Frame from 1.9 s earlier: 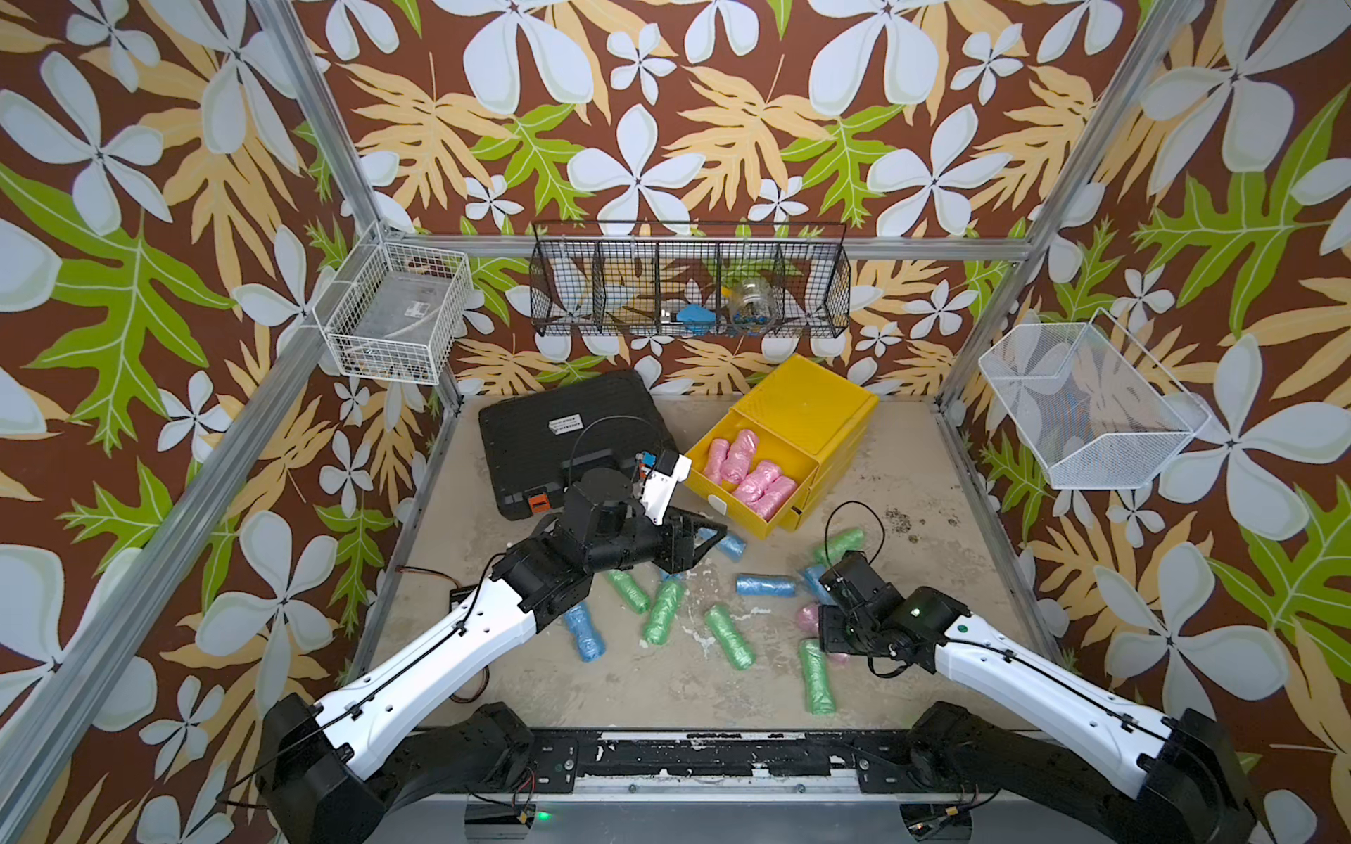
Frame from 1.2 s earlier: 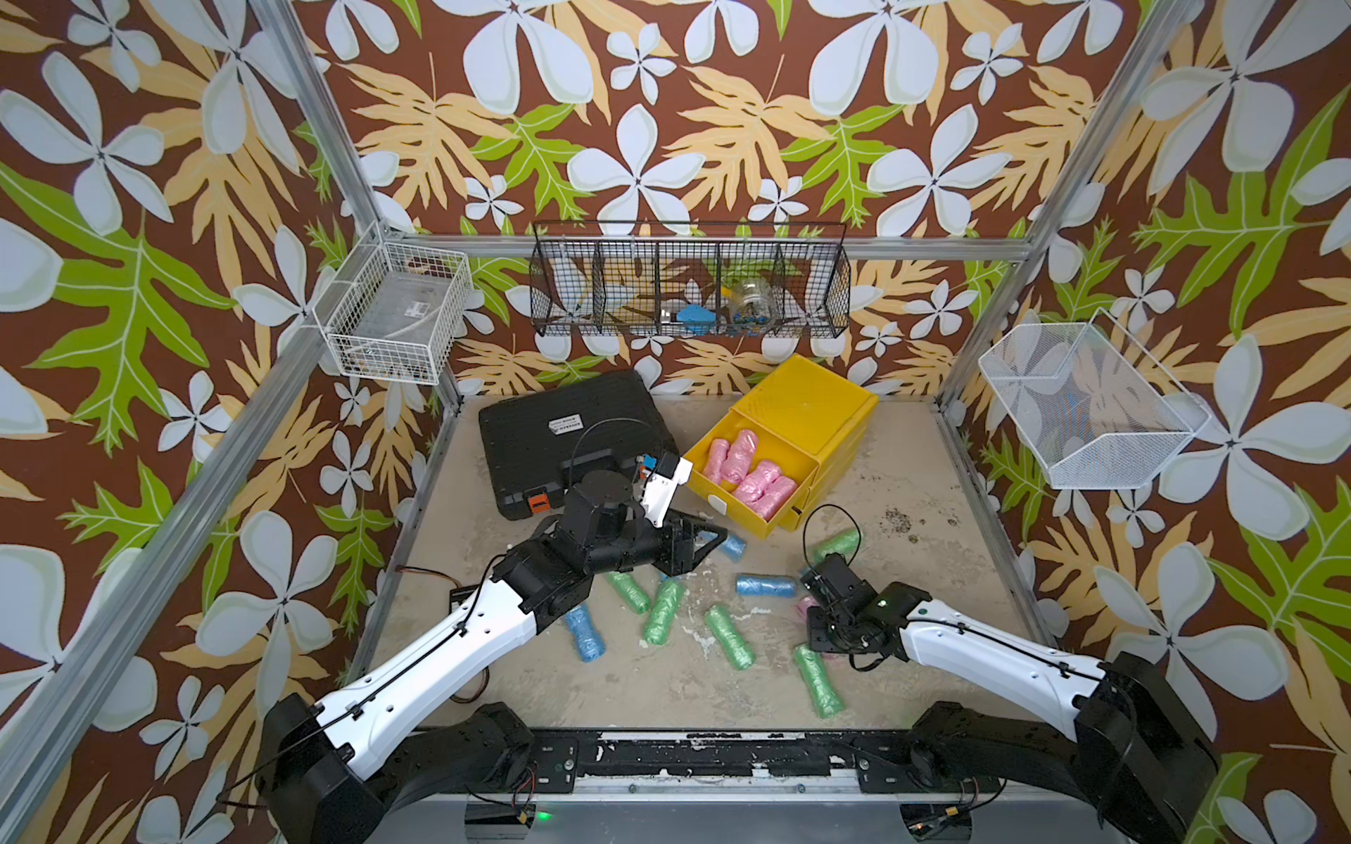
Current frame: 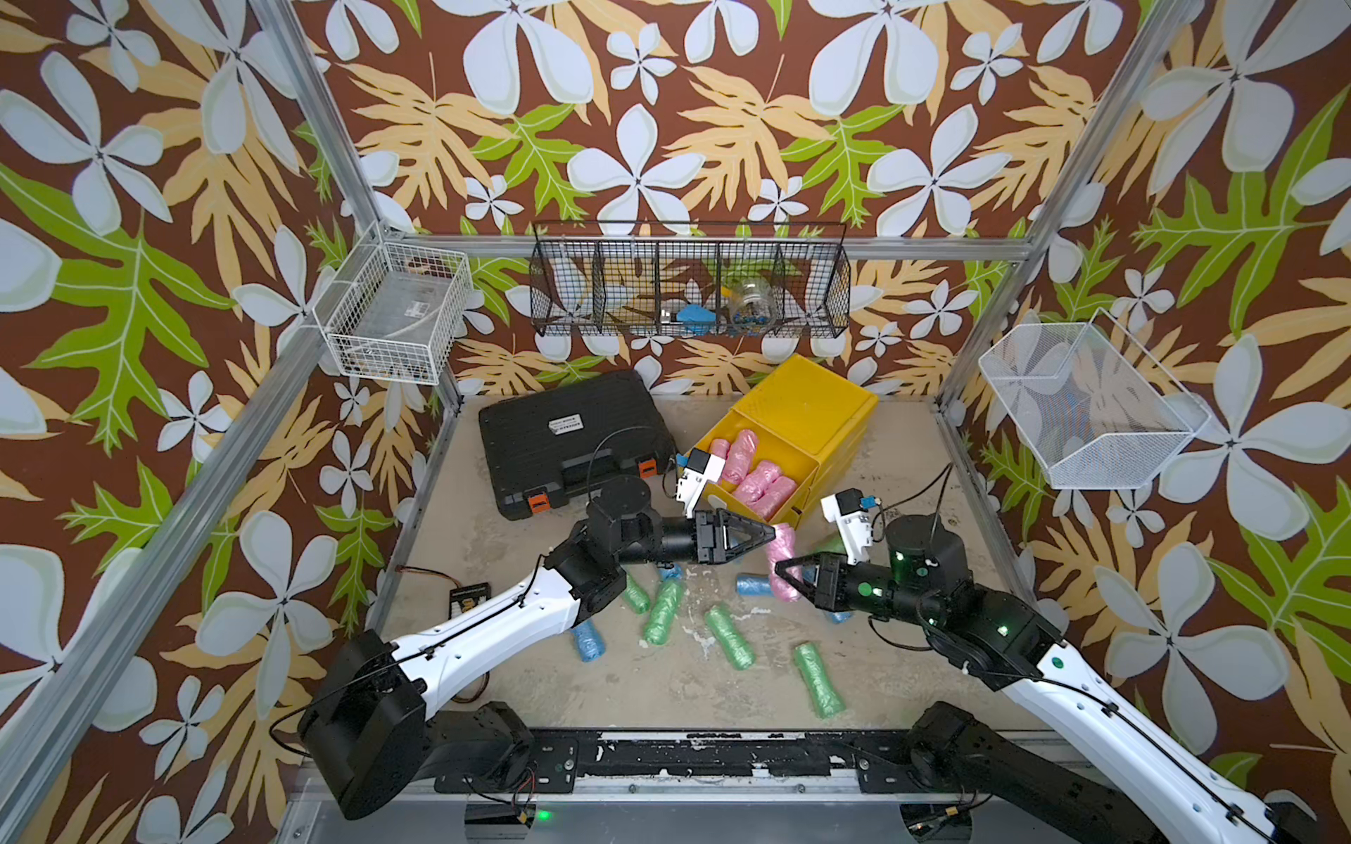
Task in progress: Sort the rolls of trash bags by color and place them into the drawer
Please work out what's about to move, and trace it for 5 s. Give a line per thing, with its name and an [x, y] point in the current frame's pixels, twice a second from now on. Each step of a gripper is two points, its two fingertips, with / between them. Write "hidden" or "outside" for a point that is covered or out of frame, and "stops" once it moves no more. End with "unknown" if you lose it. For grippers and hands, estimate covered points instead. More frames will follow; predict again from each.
pink trash bag roll: [783, 561] [773, 551] [772, 545] [762, 487] [754, 465] [749, 458] [747, 460] [745, 462] [745, 462] [747, 461] [754, 454]
robot's left gripper: [761, 535]/[773, 533] [765, 532]/[776, 529] [774, 527]/[774, 527] [764, 472]/[766, 473] [755, 444]/[759, 446] [761, 446]/[766, 448] [748, 435]/[767, 447] [738, 433]/[740, 434] [708, 508]/[709, 508] [721, 514]/[722, 514] [735, 501]/[736, 501]
robot's right gripper: [776, 567]/[781, 568] [762, 556]/[766, 557] [759, 552]/[763, 553] [793, 501]/[815, 499] [802, 496]/[836, 493] [807, 495]/[843, 493] [809, 482]/[844, 482] [836, 421]/[850, 425] [834, 390]/[838, 393] [819, 399]/[821, 401] [815, 403]/[817, 405]

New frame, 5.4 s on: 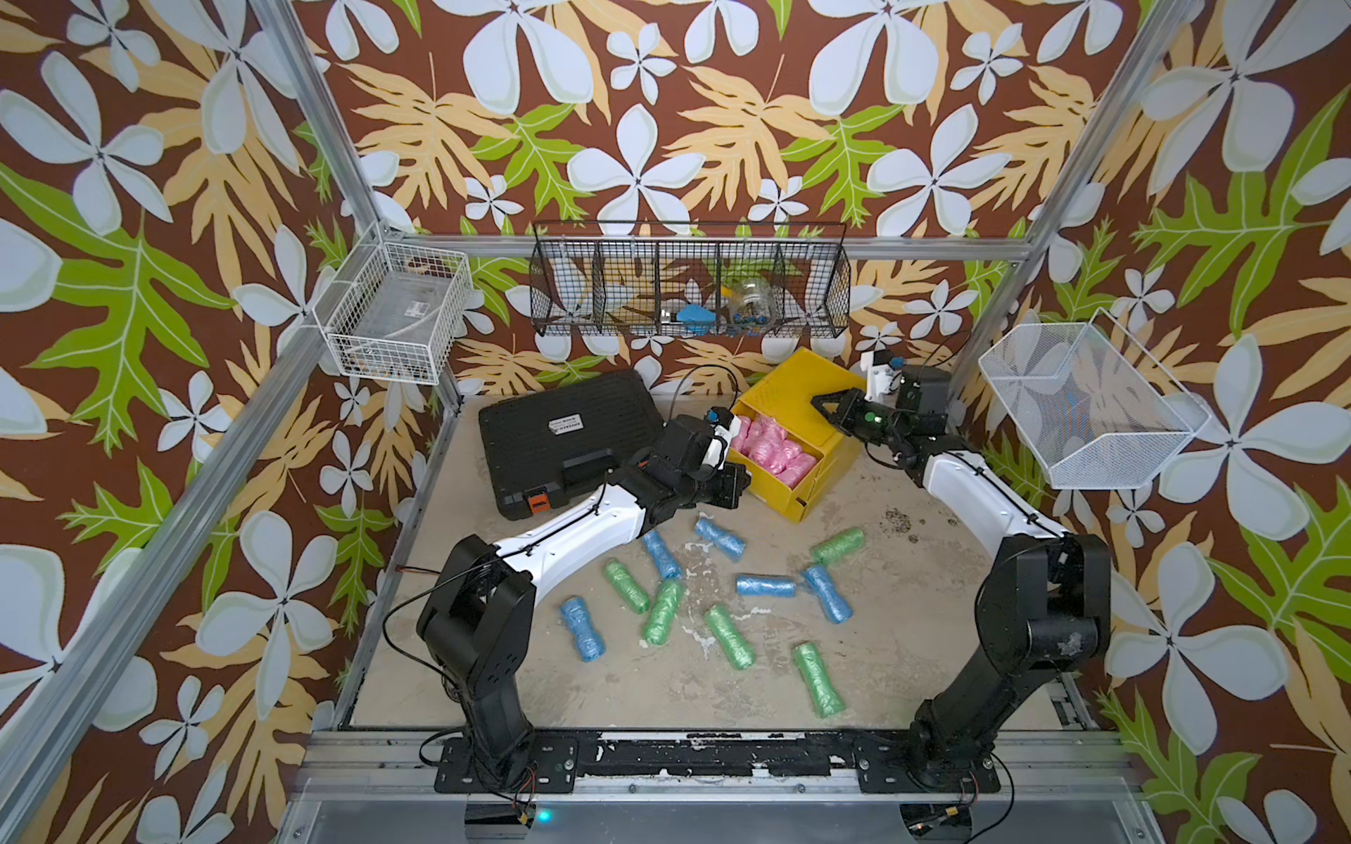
yellow drawer with pink rolls: [773, 454] [783, 441] [790, 432] stops
yellow drawer: hidden hidden [779, 464] [779, 464] [779, 464] [779, 464] [779, 464] [779, 464] [778, 465] [764, 471] [752, 479]
robot's left gripper: [749, 480]/[750, 480] [769, 460]/[769, 460] [779, 445]/[784, 445] [740, 498]/[757, 488] [755, 485]/[763, 465] [759, 472]/[769, 453] [761, 472]/[771, 456] [768, 469]/[775, 456] [764, 468]/[769, 459] [739, 493]/[744, 483] [724, 506]/[728, 496]

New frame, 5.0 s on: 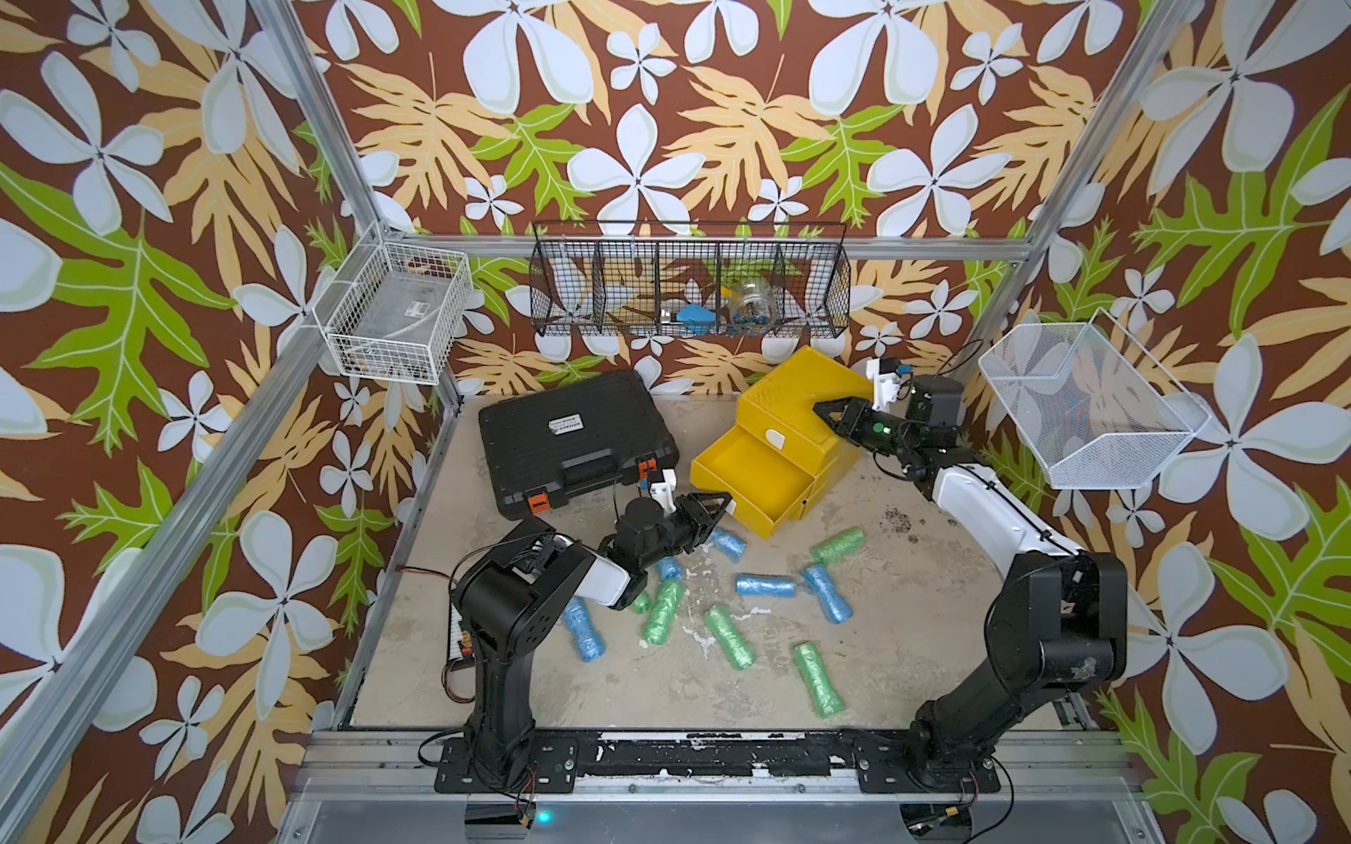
green trash bag roll: [817, 677] [817, 677] [817, 677] [817, 677] [817, 677] [817, 677] [817, 677] [817, 677] [799, 630] [762, 514] [740, 466]
robot's left gripper: [724, 506]/[728, 496] [714, 505]/[728, 484] [714, 521]/[731, 499] [703, 520]/[727, 493] [682, 509]/[712, 486] [666, 503]/[688, 491] [657, 549]/[679, 541] [657, 552]/[678, 542] [661, 550]/[681, 541] [673, 530]/[694, 523] [651, 549]/[675, 543]
robot's right gripper: [814, 409]/[821, 413] [820, 402]/[833, 411] [827, 407]/[846, 417] [829, 410]/[852, 421] [840, 431]/[868, 441] [791, 556]/[820, 556] [792, 656]/[824, 650] [801, 667]/[817, 664] [789, 631]/[798, 630] [744, 487]/[753, 484] [723, 453]/[731, 448]

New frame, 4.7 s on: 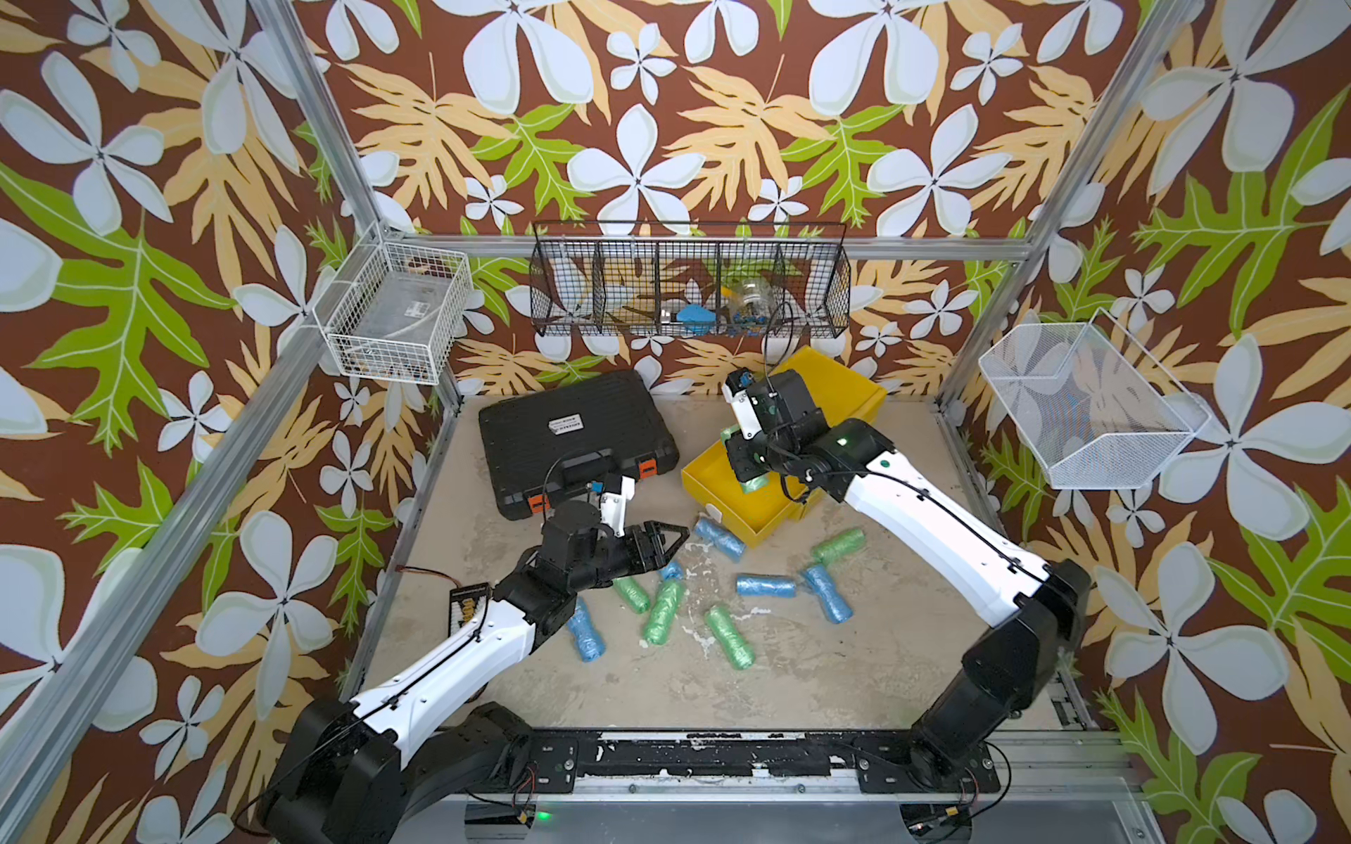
green trash bag roll: [743, 458] [735, 472] [718, 485] stops
green trash bag roll: [728, 635] [728, 635] [728, 635] [728, 635] [728, 635] [725, 620] [720, 533] [726, 464] [735, 476] stops
robot's left gripper: [665, 538]/[687, 532] [643, 552]/[668, 546] [643, 554]/[668, 547] [633, 555]/[661, 546] [627, 570]/[655, 561] [624, 578]/[652, 567] [624, 559]/[660, 546] [634, 530]/[670, 518] [630, 548]/[665, 536] [623, 551]/[660, 538] [579, 549]/[613, 528]
robot's right gripper: [730, 447]/[738, 443] [720, 466]/[731, 460] [717, 452]/[742, 439] [728, 541]/[757, 523] [728, 637]/[756, 618] [720, 651]/[732, 641] [697, 565]/[706, 558] [724, 466]/[734, 461] [729, 479]/[749, 469] [718, 469]/[745, 456] [654, 537]/[682, 517]

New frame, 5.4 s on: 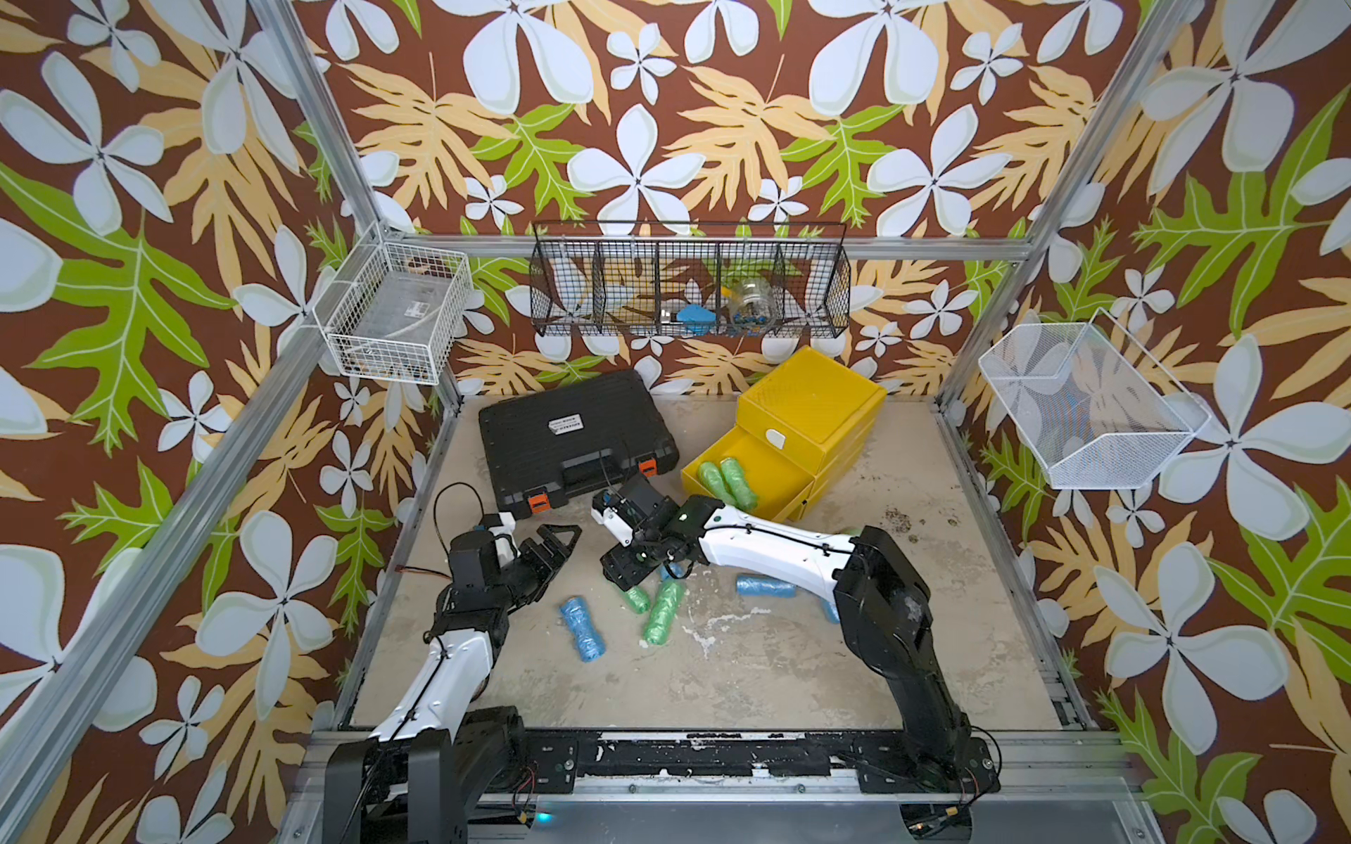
green trash bag roll: [627, 587] [627, 584] [640, 549] [708, 469] [745, 468] [754, 479] stops
green trash bag roll: [663, 610] [663, 610] [663, 610] [663, 610] [663, 610] [663, 610] [663, 610] [663, 610] [661, 610] [660, 599] [688, 525]
robot's left gripper: [558, 560]/[579, 530] [560, 562]/[579, 533] [562, 550]/[581, 525] [629, 523]/[652, 506] [656, 532]/[679, 517] [654, 535]/[677, 520] [621, 540]/[651, 526] [589, 545]/[622, 530] [585, 550]/[618, 535] [581, 561]/[615, 545] [621, 557]/[648, 544]
robot's right gripper: [607, 574]/[634, 551] [613, 595]/[632, 578] [619, 558]/[627, 551] [699, 481]/[708, 476] [745, 473]/[756, 467] [736, 471]/[760, 459] [692, 522]/[720, 508] [671, 615]/[703, 601] [641, 610]/[671, 597] [640, 612]/[654, 603] [677, 523]/[689, 516]

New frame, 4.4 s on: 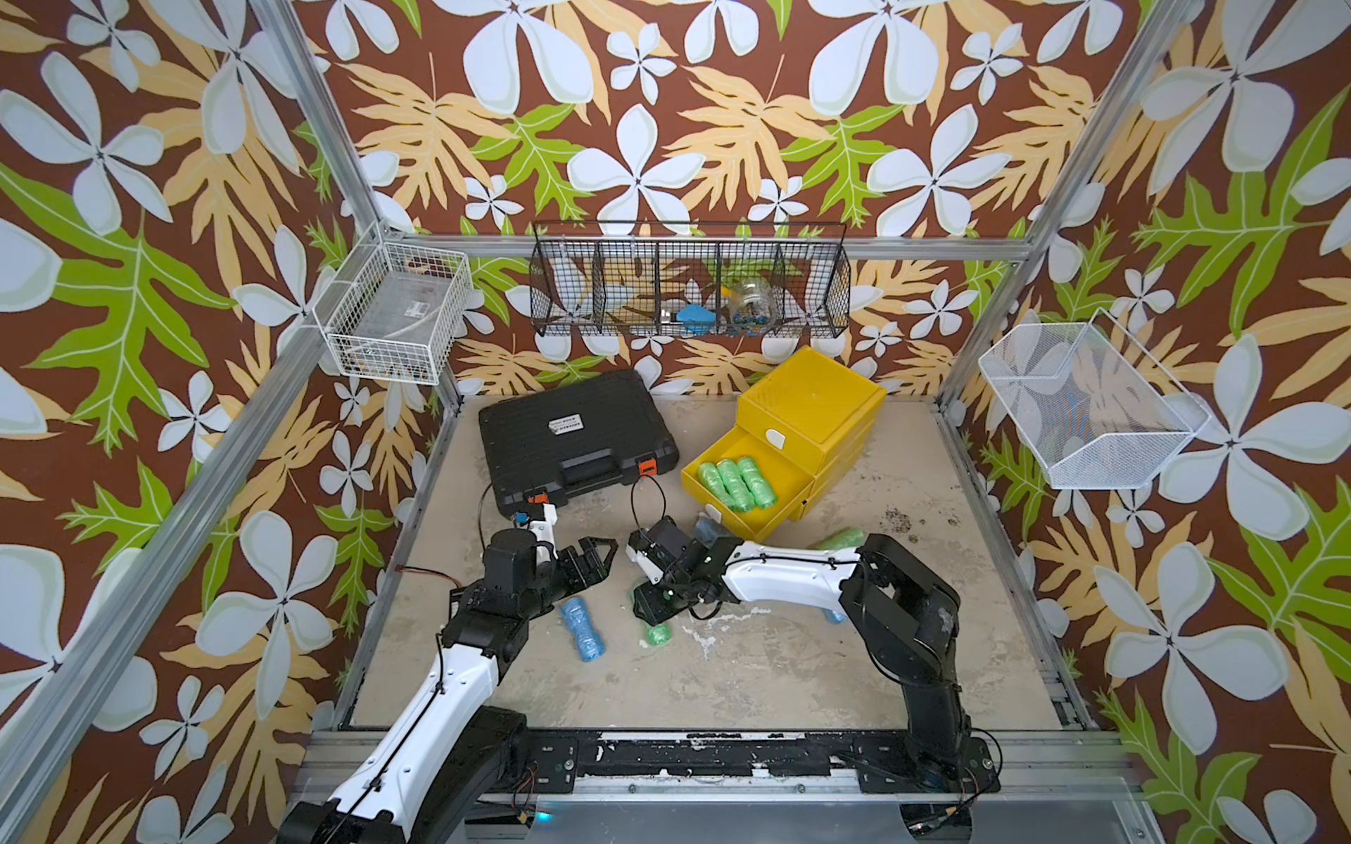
green trash bag roll: [656, 612] [673, 549] [728, 484] [752, 470] stops
green trash bag roll: [838, 544] hidden [838, 544] [838, 544] [838, 544] [838, 544] [838, 544] [839, 544] [843, 543] [859, 513] [799, 477]
robot's left gripper: [581, 560]/[615, 544] [607, 563]/[634, 548] [654, 548]/[679, 536] [653, 551]/[678, 539] [654, 548]/[678, 536] [675, 540]/[700, 530] stops
robot's right gripper: [637, 612]/[655, 602] [661, 549]/[673, 542] [738, 464]/[752, 457] [745, 465]/[768, 451] [747, 454]/[775, 441] [829, 492]/[857, 494] [831, 544]/[862, 557] [827, 529]/[857, 546] [831, 537]/[844, 544] [855, 507]/[860, 509] [779, 460]/[786, 458]

